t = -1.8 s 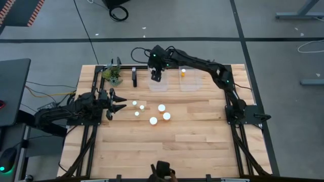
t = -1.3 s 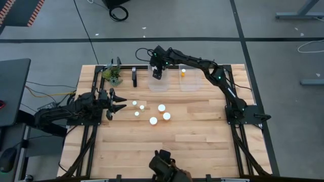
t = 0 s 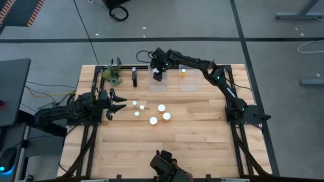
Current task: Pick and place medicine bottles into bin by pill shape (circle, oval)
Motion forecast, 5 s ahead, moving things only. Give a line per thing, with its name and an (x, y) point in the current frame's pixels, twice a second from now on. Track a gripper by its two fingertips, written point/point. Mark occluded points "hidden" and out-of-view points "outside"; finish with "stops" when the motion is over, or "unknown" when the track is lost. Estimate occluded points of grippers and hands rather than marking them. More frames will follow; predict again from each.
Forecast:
right gripper: (154, 76)/(156, 67) (154, 72)/(156, 62) (151, 73)/(153, 63) (146, 84)/(148, 74) (143, 98)/(143, 87) (149, 103)/(148, 92) (156, 108)/(156, 97) (164, 109)/(163, 99) (175, 111)/(174, 101) (177, 116)/(174, 106) (176, 115)/(173, 105)

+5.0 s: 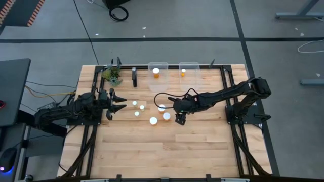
right gripper: (176, 115)/(173, 105) (175, 115)/(173, 105) (174, 115)/(172, 105) (174, 115)/(172, 105) (175, 116)/(173, 106) (172, 118)/(170, 109) (169, 120)/(167, 111) (166, 122)/(164, 113) (166, 121)/(164, 114) (166, 120)/(164, 114) (166, 116)/(165, 109)

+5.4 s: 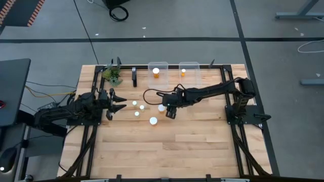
right gripper: (166, 109)/(165, 102) (164, 101)/(163, 94) (160, 92)/(160, 85) (158, 81)/(159, 75) (155, 82)/(156, 75) (155, 83)/(156, 76) (159, 83)/(160, 76) (159, 83)/(160, 75) (159, 82)/(160, 73) (159, 86)/(160, 77) (161, 97)/(160, 87)

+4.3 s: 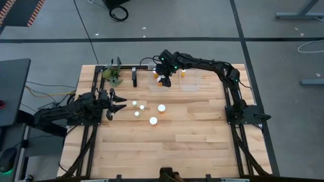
amber bottle with white cap: (161, 109) (161, 109) (161, 109) (161, 109) (161, 109) hidden hidden hidden (160, 74) (163, 69) (164, 70)
right gripper: (158, 82)/(159, 72) (160, 93)/(160, 83) (162, 104)/(161, 94) (163, 112)/(161, 103) (162, 112)/(160, 105) (160, 110)/(159, 103) (158, 102)/(158, 95) (156, 88)/(156, 81) (157, 77)/(159, 70) (161, 71)/(163, 65) (162, 72)/(164, 66)

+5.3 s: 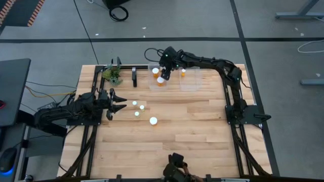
amber bottle with white cap: (164, 70) (164, 70) (164, 72) (164, 74) (163, 72) (161, 69) (161, 71) (163, 75) stops
right gripper: (162, 72)/(164, 66) (162, 73)/(164, 67) (162, 75)/(164, 69) (162, 77)/(164, 71) (160, 75)/(163, 69) (159, 72)/(161, 66) (159, 74)/(162, 68) (160, 78)/(163, 72) (160, 78)/(163, 71) (158, 76)/(160, 67) (154, 78)/(156, 68)

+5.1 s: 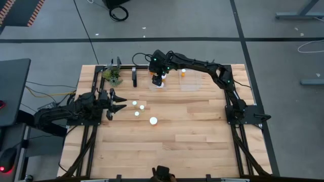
amber bottle with white cap: (153, 121) (153, 121) (153, 121) (153, 121) hidden hidden hidden hidden hidden hidden (154, 69)
right gripper: (153, 79)/(155, 69) (148, 85)/(149, 75) (147, 102)/(146, 91) (147, 116)/(146, 105) (149, 122)/(147, 112) (151, 124)/(150, 115) (153, 125)/(152, 118) (152, 119)/(151, 113) (150, 106)/(150, 100) (148, 87)/(149, 80) (152, 71)/(154, 65)

